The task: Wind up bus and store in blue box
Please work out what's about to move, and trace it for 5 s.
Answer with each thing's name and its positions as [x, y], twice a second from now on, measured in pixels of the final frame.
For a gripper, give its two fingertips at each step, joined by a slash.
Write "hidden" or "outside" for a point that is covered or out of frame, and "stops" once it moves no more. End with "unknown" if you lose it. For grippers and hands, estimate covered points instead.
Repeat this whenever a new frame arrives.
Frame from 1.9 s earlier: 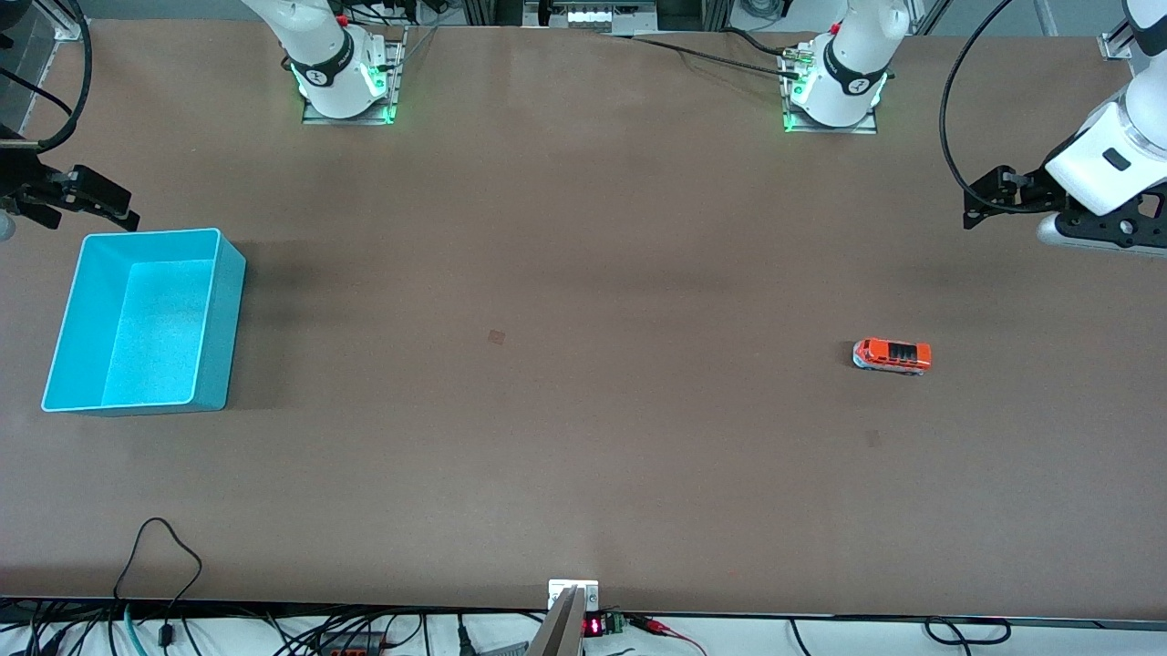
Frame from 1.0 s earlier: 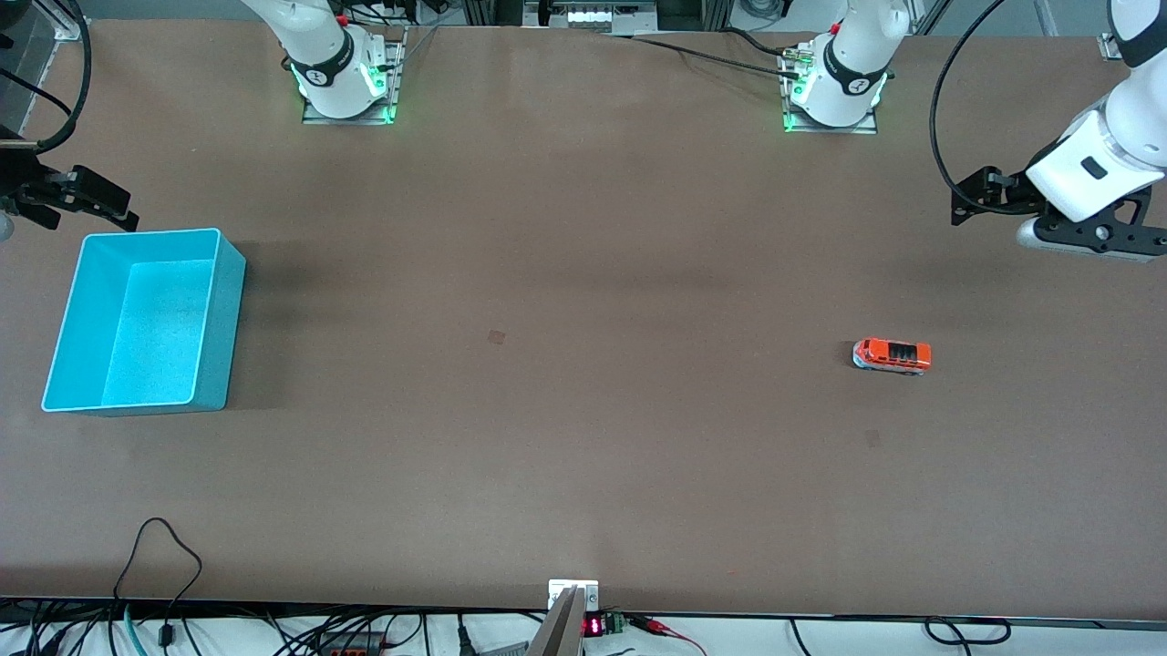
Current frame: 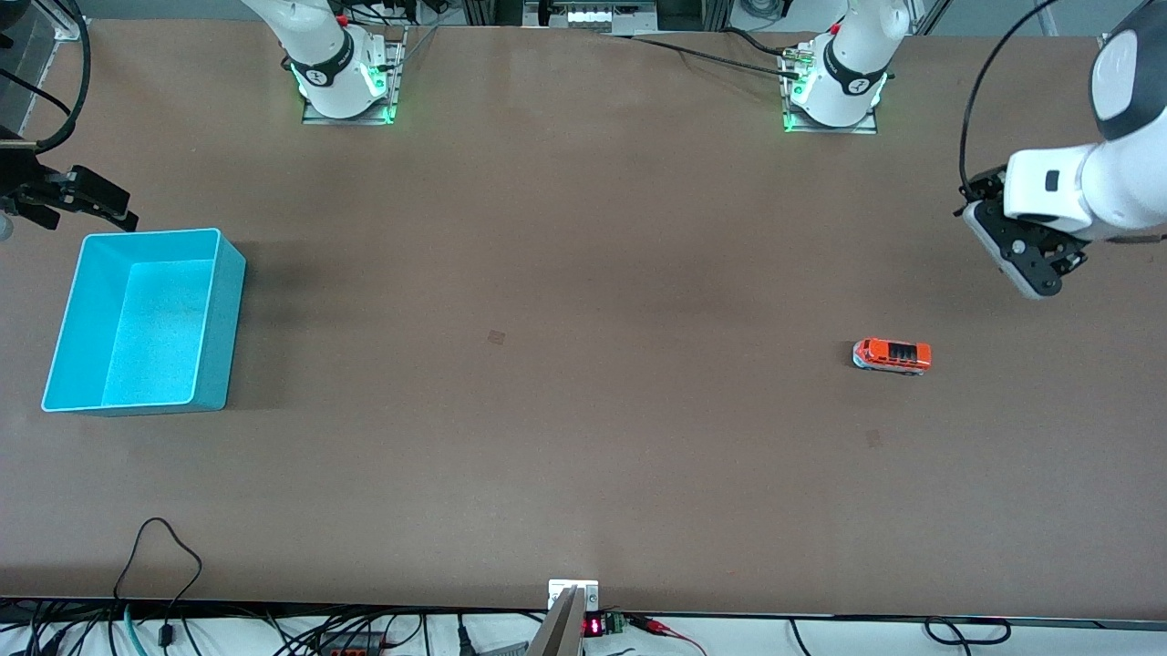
orange toy bus: [892, 355] [892, 355] [892, 355] [893, 356] [896, 357] [900, 358] [928, 361] [973, 364] [1006, 366] stops
robot's left gripper: [962, 214]/[1004, 265] [929, 291]/[951, 343] [905, 323]/[914, 370] [897, 333]/[905, 379] [894, 346]/[898, 369] [895, 346]/[898, 369] [939, 348]/[944, 371] [997, 353]/[1002, 375] [1012, 353]/[1018, 375] [1028, 352]/[1034, 375] [1027, 333]/[1035, 374]

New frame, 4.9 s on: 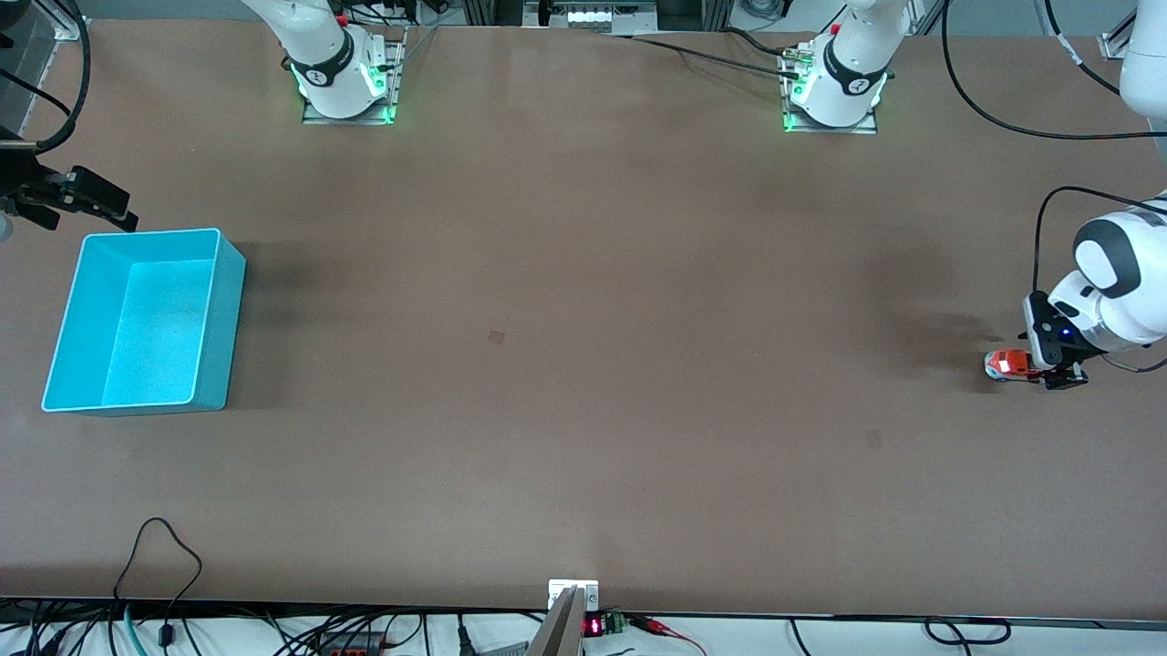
orange toy bus: [1023, 366] [982, 363] [845, 354] [613, 340] [344, 326] [299, 321] [279, 317] stops
robot's left gripper: [1026, 342]/[1034, 376] [1038, 324]/[1046, 372] [1070, 304]/[1084, 356] [1070, 280]/[1096, 335] [1062, 263]/[1103, 312] [1045, 274]/[1111, 307] [1014, 288]/[1086, 298] [1003, 293]/[1075, 299] [1016, 295]/[1089, 299] [1000, 283]/[1072, 284] [985, 246]/[1055, 245]
robot's right gripper: [61, 226]/[132, 228] [60, 226]/[132, 228] [60, 226]/[131, 228] [61, 227]/[132, 229] [62, 228]/[133, 231] [60, 229]/[131, 231] [81, 243]/[149, 245] [133, 268]/[200, 265] [193, 327]/[250, 306] [228, 347]/[264, 305] [233, 350]/[250, 302]

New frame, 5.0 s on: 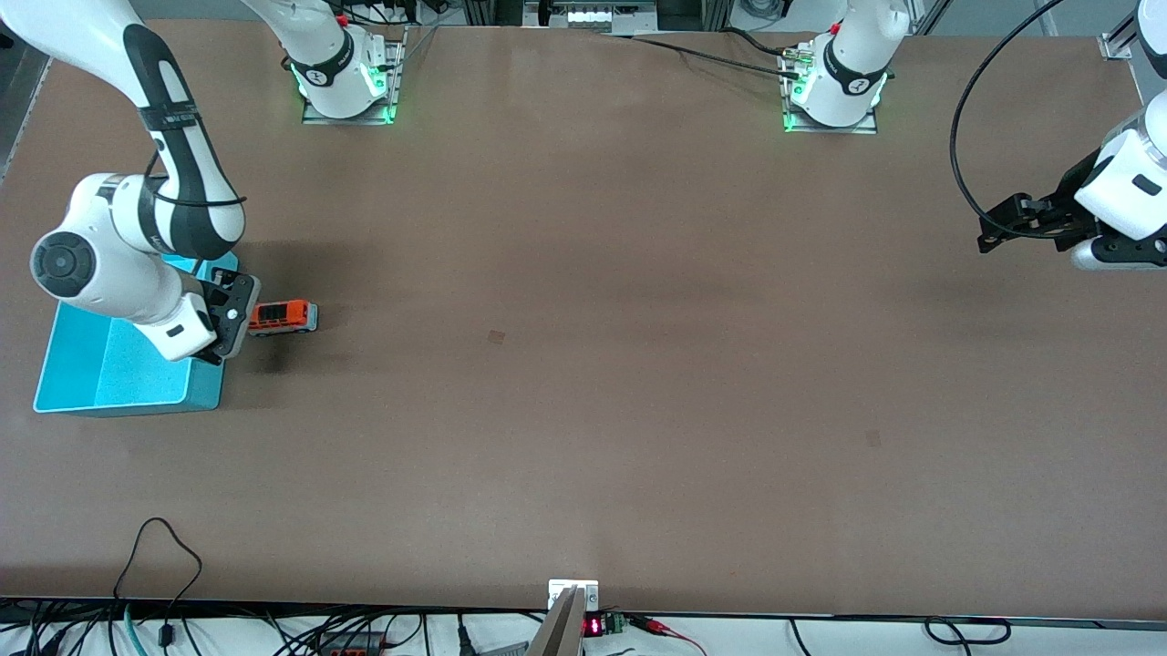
orange toy bus: [279, 317] [279, 317] [279, 318] [279, 320] [265, 339] [200, 351] [182, 339] [165, 328] stops
robot's left gripper: [984, 246]/[1054, 245] [963, 221]/[1036, 224] stops
robot's right gripper: [236, 349]/[252, 302] [260, 341]/[270, 295] [270, 343]/[276, 298] [280, 335]/[283, 309] [265, 358]/[270, 330] [179, 367]/[201, 339] [97, 330]/[127, 316] [132, 324]/[157, 323] [150, 329]/[174, 329] [146, 331]/[178, 331] [91, 344]/[140, 341]

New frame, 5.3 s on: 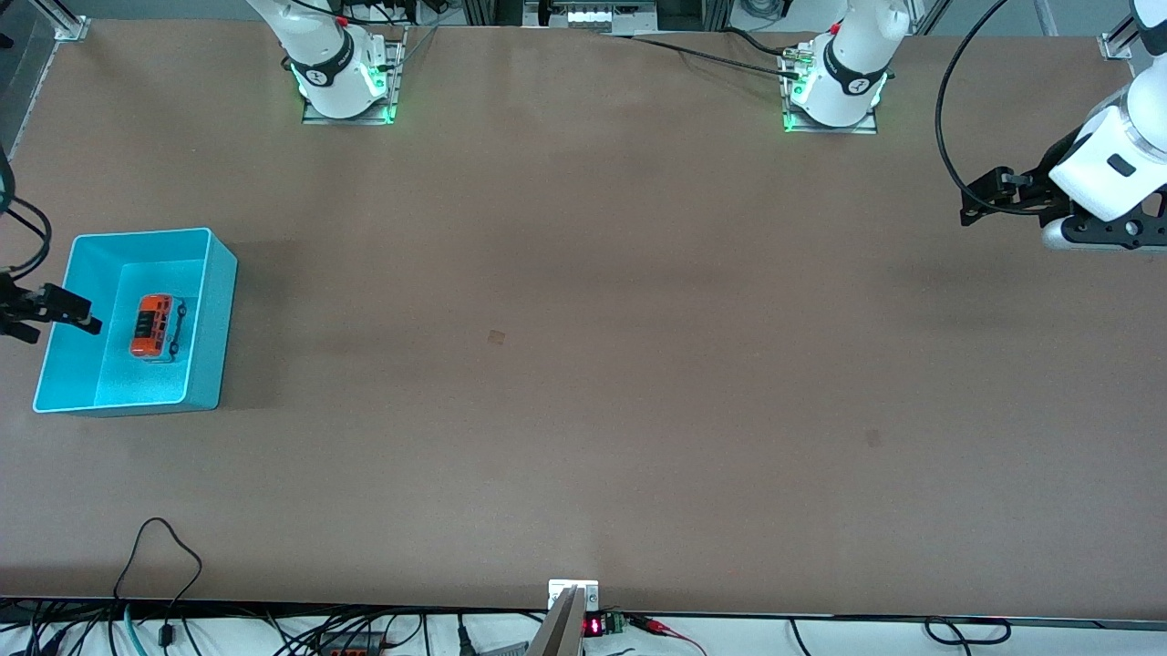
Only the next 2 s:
robot's right gripper: [42, 338]/[99, 329] [120, 312]/[178, 311] [57, 264]/[122, 271] [63, 236]/[132, 241] [59, 215]/[130, 220]

